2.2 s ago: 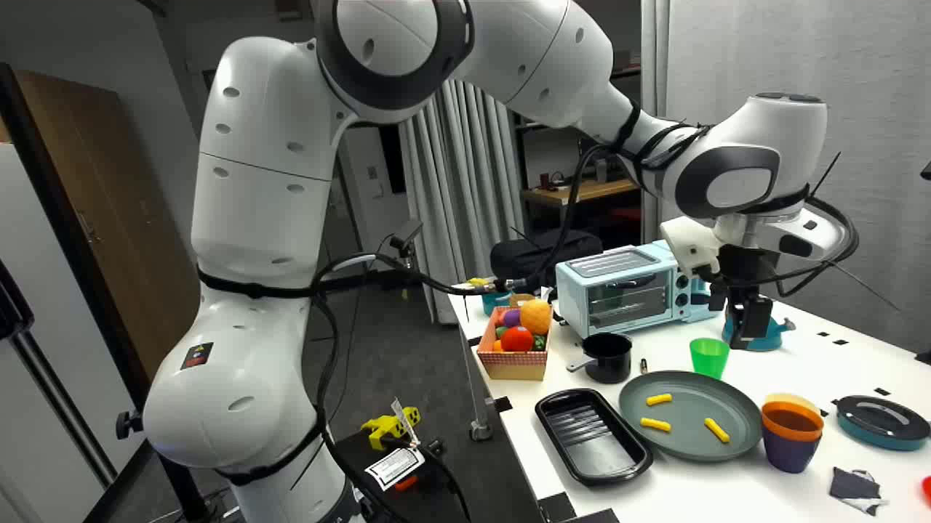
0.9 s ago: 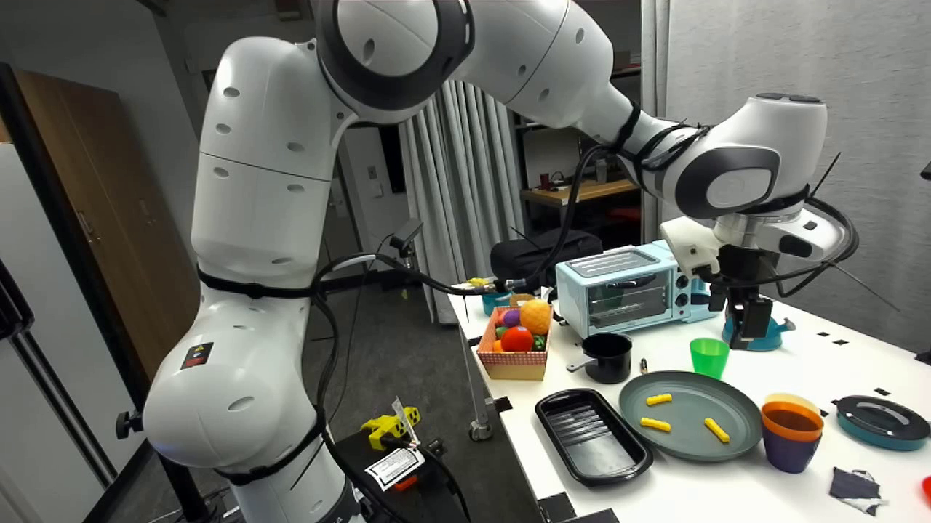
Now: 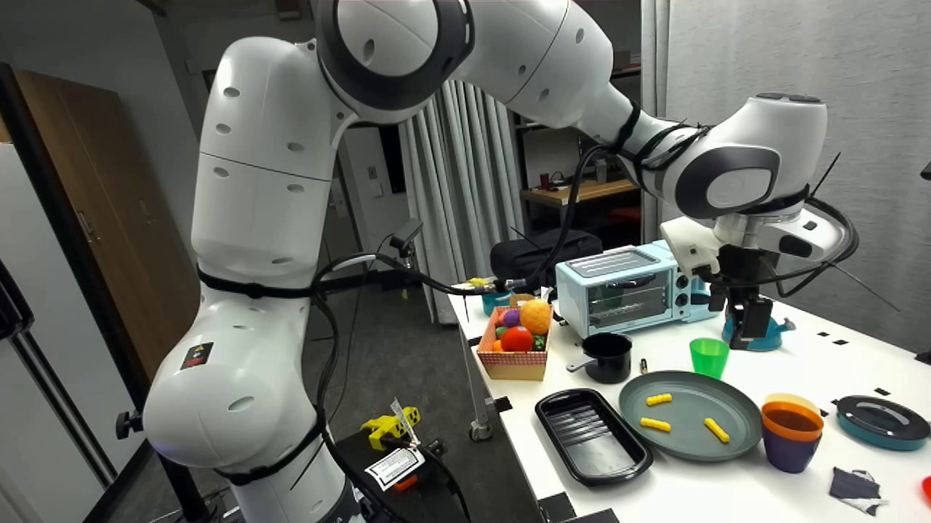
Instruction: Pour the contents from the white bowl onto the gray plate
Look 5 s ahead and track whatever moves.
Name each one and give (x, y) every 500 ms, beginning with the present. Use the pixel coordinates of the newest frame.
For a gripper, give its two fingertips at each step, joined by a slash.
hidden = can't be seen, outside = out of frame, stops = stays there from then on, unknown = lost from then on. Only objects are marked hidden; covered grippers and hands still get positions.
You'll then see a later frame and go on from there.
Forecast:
gripper: (739, 349)/(717, 314) (738, 349)/(717, 314) (711, 338)/(695, 307) (732, 325)/(717, 296) (771, 341)/(754, 311) (773, 340)/(756, 310) (762, 348)/(745, 319) (774, 370)/(754, 341) (776, 389)/(754, 359) (775, 388)/(752, 358) (782, 397)/(758, 367)

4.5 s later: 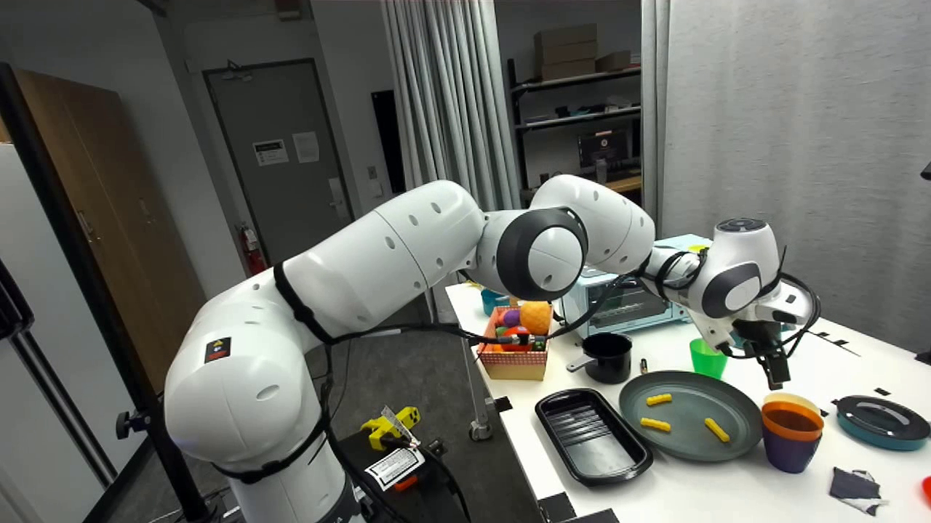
white bowl: (790, 411) (791, 410) (791, 410) (804, 406) (821, 393) (844, 382) (821, 381) (799, 379) hidden hidden hidden
stacked orange and purple cups: (791, 436) (791, 436) (791, 436) (791, 436) (791, 436) (791, 436) (791, 436) (791, 436) (786, 446) (783, 453) (784, 453)
yellow toy fry: hidden hidden hidden hidden (820, 397) (841, 385) (815, 383) (790, 382) hidden hidden hidden
yellow toy fry: hidden hidden hidden hidden (829, 400) (850, 388) (823, 387) (797, 386) hidden hidden hidden
gripper: (775, 388)/(752, 358) (783, 398)/(759, 368) (792, 407)/(777, 389) (794, 394)/(791, 391) (809, 378)/(807, 377) (834, 371)/(832, 370) (812, 380)/(810, 379) (774, 370)/(772, 369) (731, 382)/(729, 380) (666, 401)/(664, 400) (650, 372)/(649, 371)

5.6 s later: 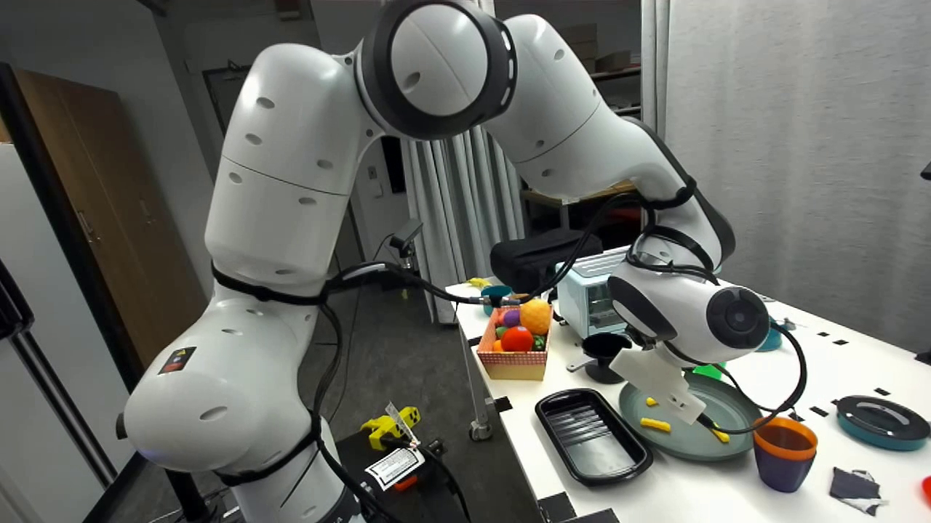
white bowl: hidden (675, 385) (669, 415) (658, 402) (646, 386) (630, 373) (617, 370) (624, 356) (631, 343) (657, 333) (723, 331)
yellow toy fry: hidden (677, 387) (671, 418) (661, 407) (651, 394) (638, 386) (631, 390) (659, 397) (687, 405) (706, 410) (706, 410)
yellow toy fry: hidden (680, 390) (675, 423) (665, 411) (655, 397) (641, 387) (634, 392) (663, 402) (691, 412) (710, 418) (710, 418)
gripper: (645, 353)/(644, 352) (660, 369)/(658, 368) (655, 399)/(654, 398) (650, 402)/(650, 401) (642, 372)/(641, 371) (629, 365)/(629, 364) (614, 368)/(614, 367) (610, 355)/(610, 355) (613, 344)/(613, 343) (657, 327)/(656, 326) (720, 321)/(719, 320)

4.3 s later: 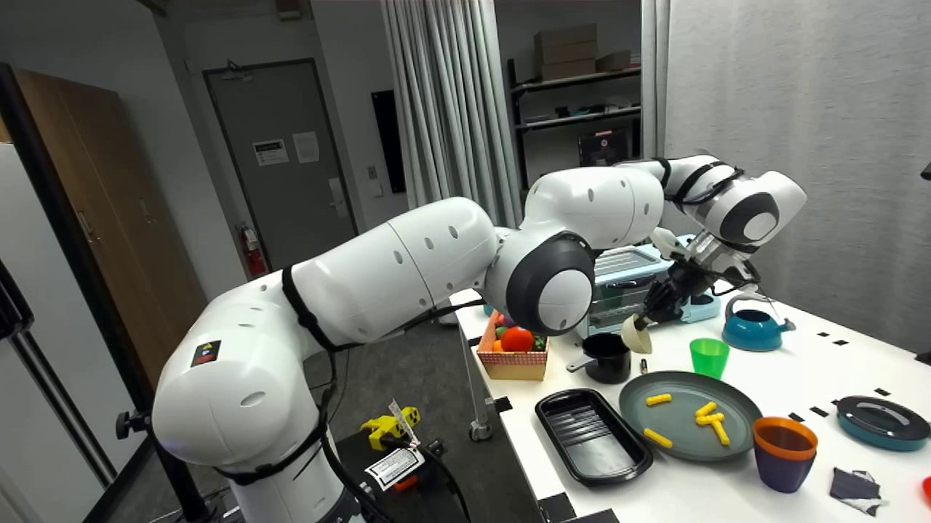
white bowl: (636, 334) (701, 331) (760, 337) (810, 353) (826, 370) (821, 382) (811, 391) (797, 399) (787, 405) stops
gripper: (637, 330)/(636, 329) (700, 322)/(700, 322) (759, 323)/(758, 322) (811, 337)/(810, 336) (817, 359)/(816, 357) (813, 368)/(812, 367) (819, 376)/(806, 360) (824, 380)/(798, 349) (828, 385)/(801, 354) (929, 388)/(877, 351) outside/(889, 365)

